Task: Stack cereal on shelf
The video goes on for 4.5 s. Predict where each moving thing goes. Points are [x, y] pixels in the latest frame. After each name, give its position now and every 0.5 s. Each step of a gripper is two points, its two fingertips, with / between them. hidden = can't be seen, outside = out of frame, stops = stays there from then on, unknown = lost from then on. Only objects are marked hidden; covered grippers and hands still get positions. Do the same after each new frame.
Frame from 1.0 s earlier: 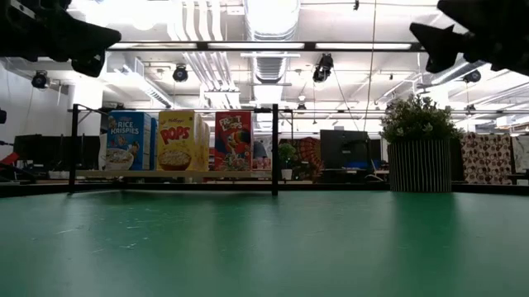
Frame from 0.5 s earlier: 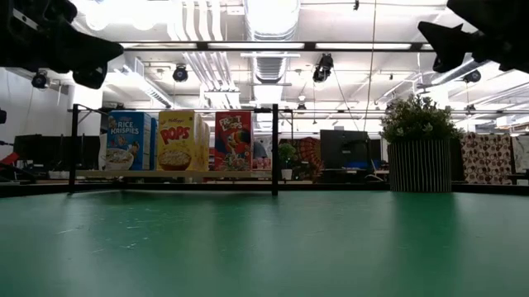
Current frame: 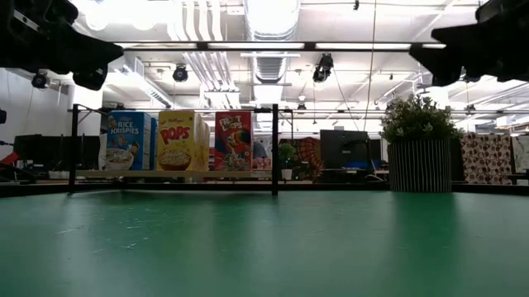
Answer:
robot's right gripper: [429, 44]/[408, 59] [421, 69]/[404, 79] [419, 74]/[403, 80] stops

